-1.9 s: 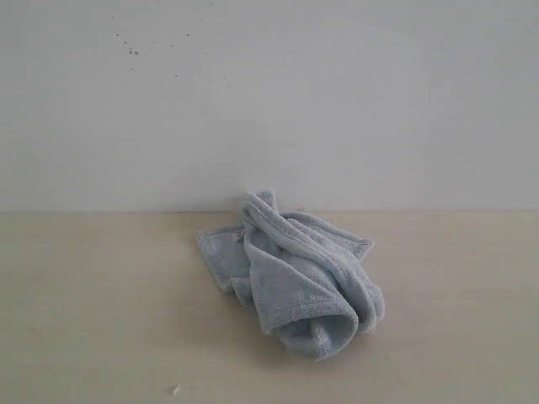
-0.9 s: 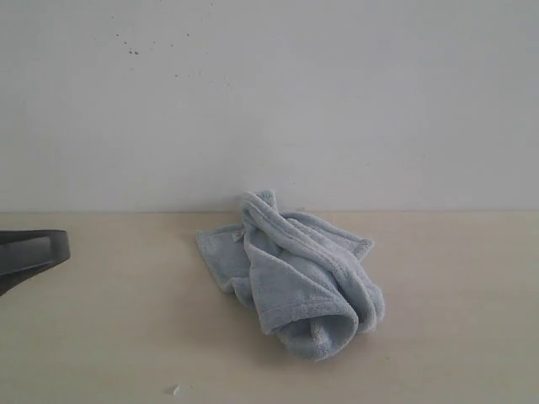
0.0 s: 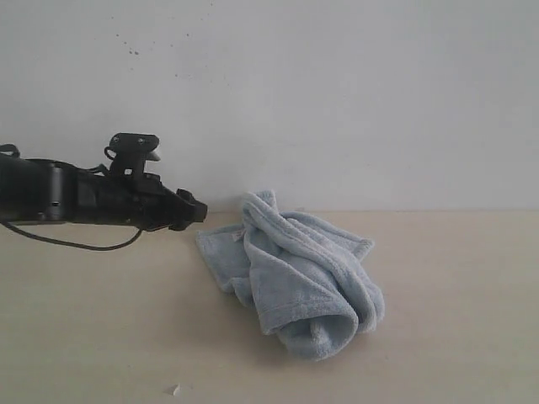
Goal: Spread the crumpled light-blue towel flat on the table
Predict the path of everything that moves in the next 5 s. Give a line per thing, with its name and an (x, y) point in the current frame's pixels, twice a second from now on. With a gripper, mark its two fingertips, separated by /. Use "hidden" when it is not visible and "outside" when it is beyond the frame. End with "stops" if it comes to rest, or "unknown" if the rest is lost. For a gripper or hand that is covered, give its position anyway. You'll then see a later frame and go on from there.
light-blue towel: (295, 276) (295, 276) (295, 276) (295, 276) (295, 276) (295, 276) (295, 276) (295, 276) (295, 276) (290, 280) (261, 282)
left gripper: (206, 213)/(195, 201) (222, 237)/(211, 222) (227, 237)/(215, 221) (231, 237)/(212, 220) (239, 196)/(222, 187) (234, 199)/(220, 190) (231, 219)/(220, 206) (241, 240)/(231, 224) (249, 250)/(237, 231) (232, 251)/(224, 242) (181, 221)/(194, 208)

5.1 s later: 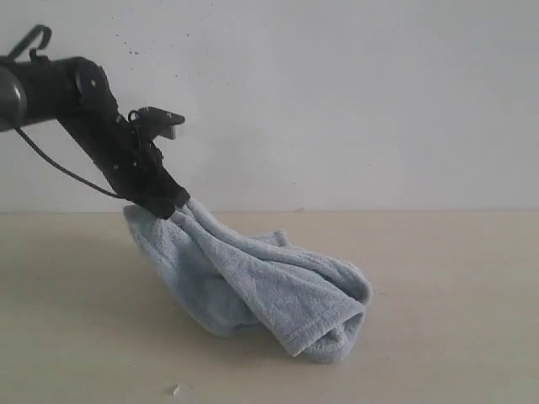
light-blue towel: (254, 283) (255, 295) (255, 295) (255, 295) (255, 295) (255, 295) (255, 295) (255, 296) (254, 296) (217, 293) (156, 288)
left gripper: (170, 214)/(187, 199) (124, 212)/(140, 185) (135, 266)/(146, 245) (145, 295)/(148, 276) (153, 310)/(148, 288) (159, 316)/(147, 292) (160, 303)/(145, 280) (161, 297)/(147, 276) (163, 317)/(156, 308) (135, 277)/(133, 268) (88, 203)/(93, 191)

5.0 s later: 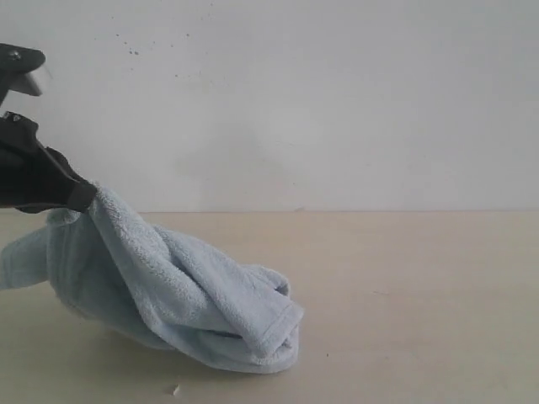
light-blue towel: (156, 288) (129, 315) (109, 318) (74, 248) (67, 299) (64, 309) (61, 319) (107, 282) (184, 219) (202, 258) (221, 297)
left gripper: (88, 203)/(93, 191) (56, 211)/(60, 199) (35, 185)/(38, 174) outside outside outside outside outside outside outside outside
right gripper: outside outside outside (404, 360)/(393, 295) (296, 394)/(272, 359) (248, 399)/(225, 380) (200, 402)/(179, 401) (276, 314)/(259, 299) (389, 164)/(386, 155) (389, 187)/(385, 176) (390, 210)/(385, 198)

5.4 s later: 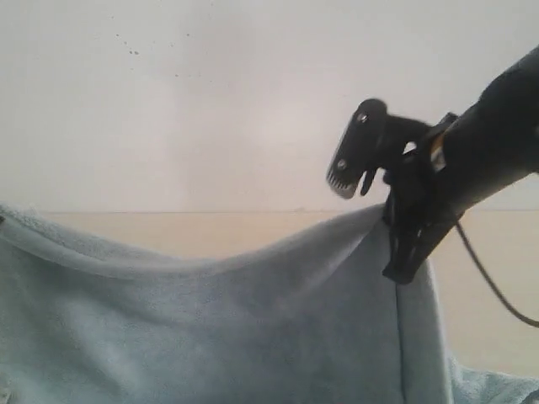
light-blue towel: (236, 328) (248, 324) (249, 322) (246, 325) (246, 325) (246, 325) (246, 327) (244, 328) stops
left gripper: (2, 221)/(3, 218) (83, 237)/(82, 230) (83, 200)/(65, 185) (45, 241)/(24, 221) (39, 284)/(18, 261) (42, 282)/(20, 258) (43, 279)/(22, 257) (44, 278)/(23, 256) (46, 276)/(25, 254) (46, 273)/(25, 251) (47, 271)/(25, 249)
right gripper: (390, 229)/(385, 215) (335, 237)/(342, 210) (324, 200)/(345, 197) (335, 210)/(360, 210) (361, 252)/(395, 256) (390, 310)/(427, 313) (412, 366)/(453, 368) (396, 390)/(436, 391) (399, 388)/(431, 382) (354, 331)/(381, 346) (362, 310)/(383, 336)

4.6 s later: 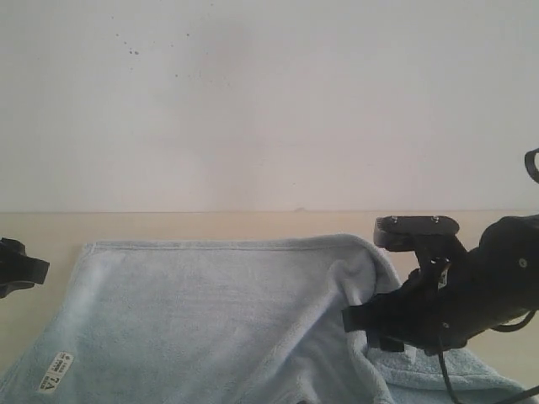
light-blue towel: (243, 329) (243, 329) (243, 329) (243, 329) (243, 329) (243, 329) (243, 329) (243, 329) (243, 329) (243, 329) (258, 328)
left gripper: (46, 273)/(25, 251) (47, 271)/(25, 249) (48, 269)/(25, 248) (48, 268)/(26, 246) (49, 266)/(26, 245) (49, 265)/(26, 244) stops
right gripper: (345, 320)/(371, 339) (366, 308)/(386, 335) (370, 294)/(390, 321) (362, 278)/(386, 302) (354, 263)/(382, 282) (388, 278)/(390, 257) (404, 294)/(412, 305) (394, 312)/(403, 345) (382, 319)/(392, 353) (378, 318)/(394, 352) (405, 257)/(422, 277)

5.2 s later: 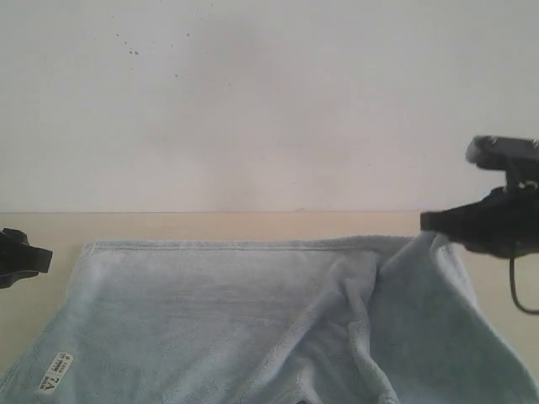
light-blue towel: (268, 327) (276, 325) (281, 323) (281, 323) (280, 323) (276, 324) (278, 324) (278, 324) (278, 324) (295, 328) (300, 330)
left gripper: (51, 262)/(27, 241) (51, 261)/(27, 240) (51, 260)/(28, 240) (51, 259)/(28, 239) (52, 258)/(29, 237) (52, 258)/(29, 237) (52, 258)/(29, 237) (53, 256)/(29, 237) (53, 255)/(29, 236) (53, 254)/(29, 235) (64, 267)/(40, 247)
right gripper: (422, 221)/(438, 231) (454, 185)/(467, 199) (476, 203)/(489, 224) (483, 304)/(499, 338) (444, 339)/(460, 363) (392, 353)/(421, 360) (422, 302)/(426, 323) (449, 344)/(465, 363) (477, 386)/(504, 402) outside outside

